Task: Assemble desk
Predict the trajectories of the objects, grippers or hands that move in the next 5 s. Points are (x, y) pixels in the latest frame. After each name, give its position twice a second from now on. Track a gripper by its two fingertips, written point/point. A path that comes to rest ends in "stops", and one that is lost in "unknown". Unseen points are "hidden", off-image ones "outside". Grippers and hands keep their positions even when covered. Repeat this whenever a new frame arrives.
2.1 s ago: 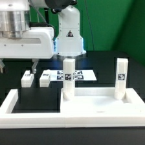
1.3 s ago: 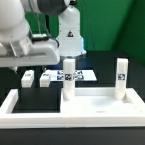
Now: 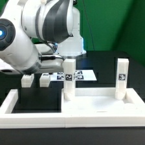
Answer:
gripper: (31, 74)/(49, 73) (31, 75)/(49, 74) (34, 75)/(51, 74) (34, 76)/(51, 75) (34, 76)/(51, 75) (34, 75)/(51, 74) (35, 76)/(52, 74) (34, 76)/(52, 74) (35, 77)/(52, 76) (36, 80)/(53, 79) (39, 80)/(51, 79)

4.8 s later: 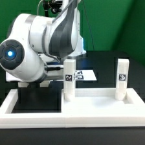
white desk leg: (45, 78) (47, 78) (44, 74) (41, 66) (39, 52) (37, 48) (44, 44) (66, 45) (89, 46) (108, 48) (114, 51)
gripper: (37, 80)/(53, 79) (41, 80)/(49, 79) (41, 80)/(49, 79) (35, 65)/(43, 64) (34, 53)/(42, 51) (31, 37)/(41, 36) (28, 38)/(38, 37) (58, 25)/(70, 24) (76, 29)/(88, 28) (111, 37)/(123, 37) (104, 39)/(116, 39)

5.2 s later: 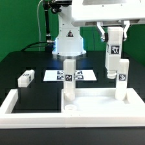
white desk leg: (114, 52) (113, 53) (123, 66) (125, 68) (134, 74) (134, 80) (133, 84) (134, 84) (133, 85) (133, 86) (133, 87)
gripper: (108, 40)/(120, 40) (108, 42)/(120, 42) (119, 55)/(130, 54) (119, 56)/(130, 56) (129, 63)/(141, 63) (129, 70)/(140, 69) (130, 73)/(141, 72) (130, 73)/(141, 72) (129, 75)/(140, 74) (129, 75)/(140, 74) (130, 77)/(141, 77)

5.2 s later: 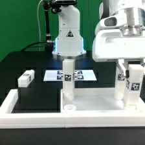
white desk leg: (133, 87) (133, 87) (133, 87) (133, 87) (133, 87) (133, 87) (132, 87) (131, 87) stops
gripper: (129, 77)/(140, 77) (123, 77)/outside (122, 77)/outside (124, 64)/outside (122, 67)/outside (119, 73)/(144, 72) (122, 74)/(144, 73) (127, 73)/(139, 74) (127, 74)/(137, 77) (129, 73)/(134, 77) (127, 72)/(137, 80)

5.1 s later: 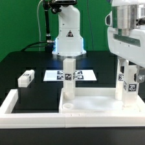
white desk leg: (131, 87) (131, 87) (132, 88) (132, 88) (128, 87) (124, 86) (124, 86) (125, 86) (130, 87) stops
gripper: (127, 72)/(138, 80) (123, 76)/(143, 81) (125, 70)/outside (127, 68)/outside (116, 83)/(142, 81) (124, 83)/(134, 82) (128, 83)/(128, 83) (111, 66)/(118, 66) (101, 68)/(126, 66) (113, 68)/(140, 66) (120, 76)/outside

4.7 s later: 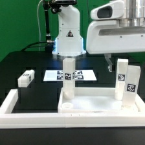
white desk leg: (131, 88) (131, 88) (131, 88) (132, 88) (133, 88) (133, 88) (133, 88) (133, 88) (133, 88) (133, 88) (134, 89)
gripper: (117, 71)/(144, 70) (119, 77)/outside (126, 77)/(139, 77) (125, 76)/(135, 78) (125, 75)/(129, 78) (126, 72)/(140, 79) (122, 73)/outside (123, 77)/outside (130, 77)/(142, 77) (128, 76)/(138, 79) (129, 75)/(132, 79)

